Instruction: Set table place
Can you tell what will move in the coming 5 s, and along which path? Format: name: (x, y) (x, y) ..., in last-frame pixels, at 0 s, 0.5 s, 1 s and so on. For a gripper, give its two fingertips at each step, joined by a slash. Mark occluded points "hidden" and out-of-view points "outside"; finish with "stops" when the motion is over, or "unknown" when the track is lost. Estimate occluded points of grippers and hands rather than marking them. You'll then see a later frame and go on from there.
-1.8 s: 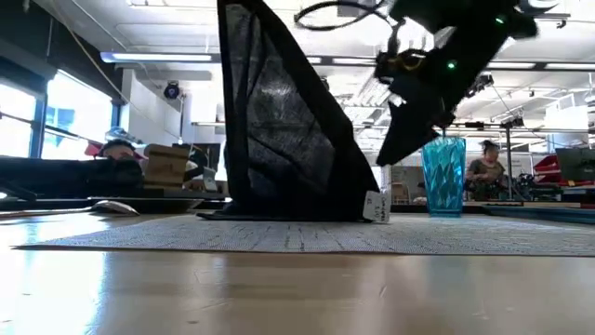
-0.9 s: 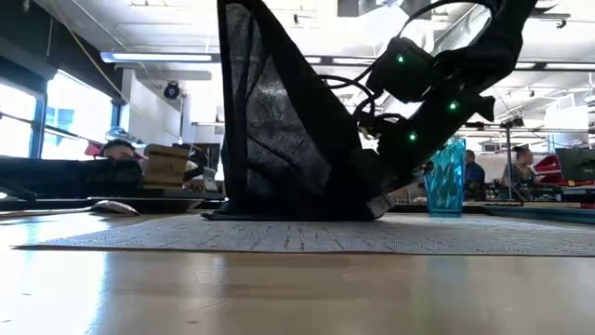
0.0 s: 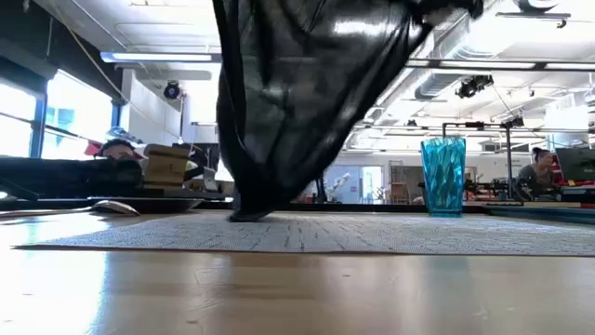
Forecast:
black cloth napkin: (302, 79) (305, 84) (308, 90) (311, 95) (262, 114) (213, 132) (193, 140) (193, 140) (220, 133) (251, 107) (299, 104)
grey woven placemat: (349, 233) (349, 233) (349, 233) (349, 233) (349, 233) (349, 233) (349, 233) (352, 233) (359, 232) stops
right gripper: (415, 9)/(420, 15) outside outside outside outside (423, 190)/(432, 195) (391, 208)/(400, 214) (389, 221)/(399, 225) (410, 144)/(419, 148) (425, 11)/(431, 17) outside

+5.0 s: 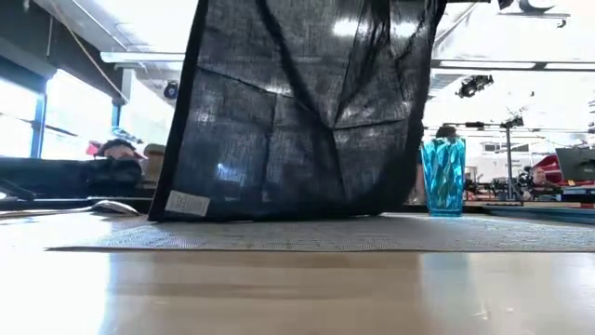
black cloth napkin: (299, 104) (316, 102) (315, 107) (302, 122) (297, 137) (297, 189) (297, 229) (297, 255) (297, 257) (296, 260) (293, 262)

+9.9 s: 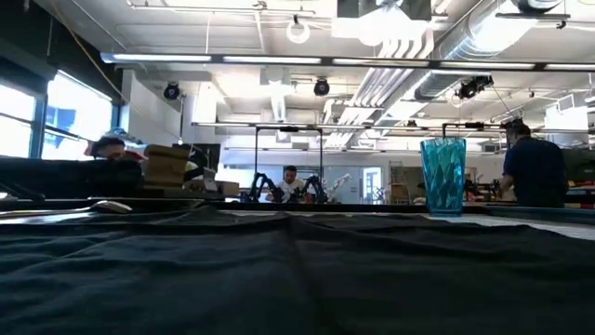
black cloth napkin: (296, 262) (297, 262) (297, 262) (297, 246) (295, 184) (285, 171) (274, 171) (263, 191) (256, 206) (256, 215) (256, 220)
left gripper: outside outside outside outside outside outside (41, 64)/(51, 58) (70, 122)/(78, 118) (86, 161)/(92, 159) (81, 161)/(92, 157) (72, 183)/(90, 178)
right gripper: outside outside outside outside outside outside (466, 104)/(476, 108) (435, 151)/(443, 153) (412, 180)/(420, 181) (408, 183)/(413, 185) (415, 192)/(429, 192)

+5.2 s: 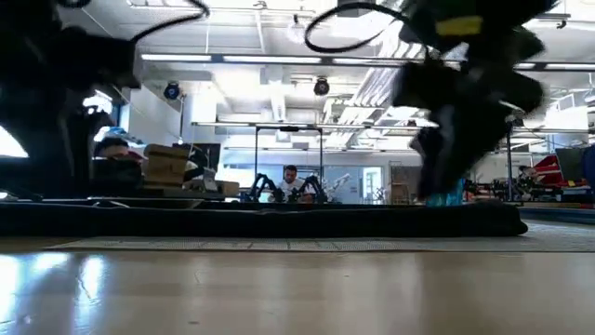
black cloth napkin: (256, 220) (258, 223) (258, 223) (258, 223) (258, 223) (258, 223) (258, 222) (258, 218) (256, 206) (252, 193) (250, 196)
grey woven placemat: (363, 232) (370, 232) (370, 232) (370, 232) (370, 232) (370, 232) (371, 232) (376, 232) stops
left gripper: (67, 200)/(87, 195) (23, 229)/(41, 221) (108, 156)/(125, 151) (0, 208)/(17, 198) (0, 234)/(22, 226) (0, 234)/(27, 226) (0, 230)/(27, 223) (0, 210)/(15, 205) (2, 179)/(14, 175) (4, 145)/(15, 142) (28, 153)/(37, 150)
right gripper: (420, 197)/(441, 195) (474, 220)/(502, 225) (424, 177)/(447, 178) (464, 209)/(510, 215) (467, 217)/(512, 224) (473, 220)/(514, 226) (476, 218)/(513, 224) (491, 212)/(507, 216) (485, 191)/(496, 194) (473, 167)/(483, 170) (457, 173)/(467, 176)

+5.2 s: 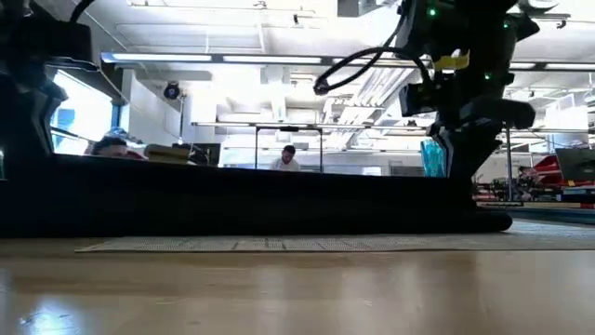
black cloth napkin: (249, 202) (247, 208) (247, 216) (250, 216) (255, 217) (265, 217) (265, 217) (265, 217) (265, 217) (264, 217) (255, 216)
grey woven placemat: (377, 232) (377, 232) (377, 232) (379, 232) (383, 233) (393, 234) (393, 234) (393, 234) (393, 234) (392, 234) (381, 234)
left gripper: (43, 167)/(52, 164) (50, 176)/(63, 172) (59, 171)/(77, 168) (73, 163)/(89, 162) (49, 212)/(66, 205) (61, 189)/(85, 184) (163, 178)/(176, 175) (252, 195)/(257, 191) (254, 200)/(260, 197) (255, 201)/(262, 197) (259, 199)/(265, 195)
right gripper: (450, 183)/(459, 186) (440, 185)/(450, 188) (417, 181)/(427, 182) (409, 182)/(420, 182) (449, 210)/(460, 215) (459, 195)/(470, 197) (472, 194)/(489, 200) (480, 202)/(507, 213) (475, 203)/(503, 214) (466, 203)/(493, 214) (466, 207)/(493, 219)

